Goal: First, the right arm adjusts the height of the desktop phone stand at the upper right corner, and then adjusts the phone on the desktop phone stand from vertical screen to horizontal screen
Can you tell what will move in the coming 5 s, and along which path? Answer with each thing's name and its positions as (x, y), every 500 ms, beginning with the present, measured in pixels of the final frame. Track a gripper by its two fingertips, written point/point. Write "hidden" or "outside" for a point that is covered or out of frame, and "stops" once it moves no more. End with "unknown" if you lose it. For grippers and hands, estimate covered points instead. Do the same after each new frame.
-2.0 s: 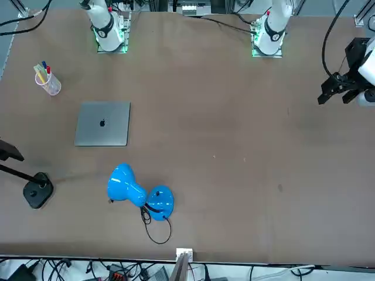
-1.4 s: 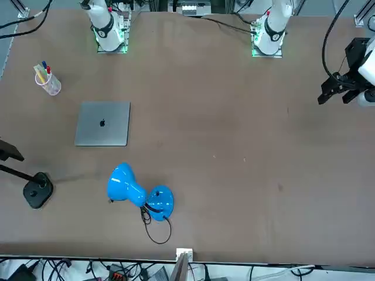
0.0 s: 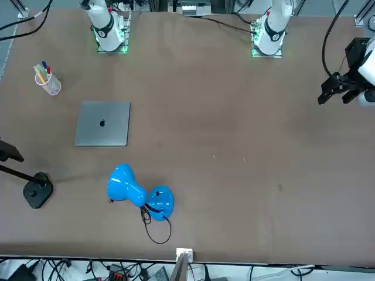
black smartphone: (6, 150) (10, 152) (12, 154) (15, 155) (17, 156) (19, 157) (22, 159) stops
left gripper: outside (3, 166)/(2, 171) (4, 167)/(3, 172) (8, 168)/(6, 173) (11, 169)/(9, 175) (14, 170)/(11, 176) (16, 172)/(14, 178) (18, 173)/(16, 179) (18, 173)/(16, 179) (18, 173)/(16, 179) (20, 171)/(19, 182)

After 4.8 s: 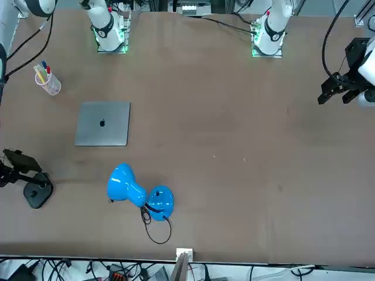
left gripper: (18, 173)/(16, 180) (22, 169)/(23, 184) (14, 167)/(20, 185) (4, 163)/(12, 181) (0, 158)/(6, 173) (9, 158)/(10, 168) (26, 163)/(21, 165) (43, 169)/(33, 162) (56, 172)/(42, 166) (61, 173)/(46, 170) (45, 170)/(40, 178)

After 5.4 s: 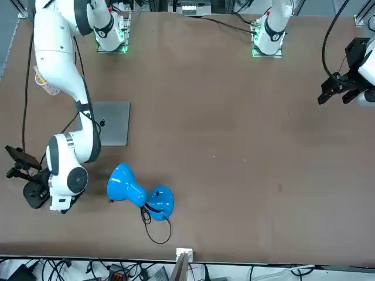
left gripper: (40, 172)/(40, 181) (34, 167)/(33, 176) (30, 163)/(27, 172) (28, 159)/(23, 169) (28, 157)/(21, 168) (28, 156)/(20, 167) (28, 155)/(19, 166) (28, 155)/(19, 166) (26, 156)/(21, 162) stops

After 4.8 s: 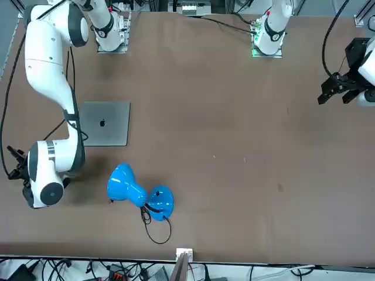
left gripper: (26, 159)/(23, 163) (26, 159)/(23, 164) (26, 160)/(23, 164) (26, 161)/(22, 165) (26, 162)/(22, 166) (26, 161)/(23, 165) (26, 161)/(23, 165) (29, 159)/(20, 167) (30, 157)/(16, 169) (32, 153)/(16, 166) (36, 148)/(19, 161)

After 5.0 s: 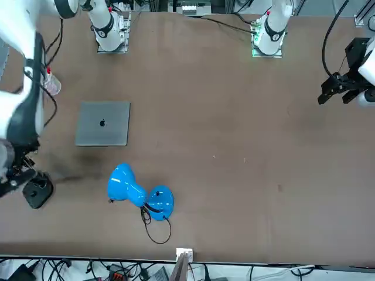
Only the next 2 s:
left gripper: (36, 148)/(19, 161) (39, 137)/(16, 146) (46, 125)/(21, 129) (52, 113)/(28, 117) (54, 97)/(31, 99)

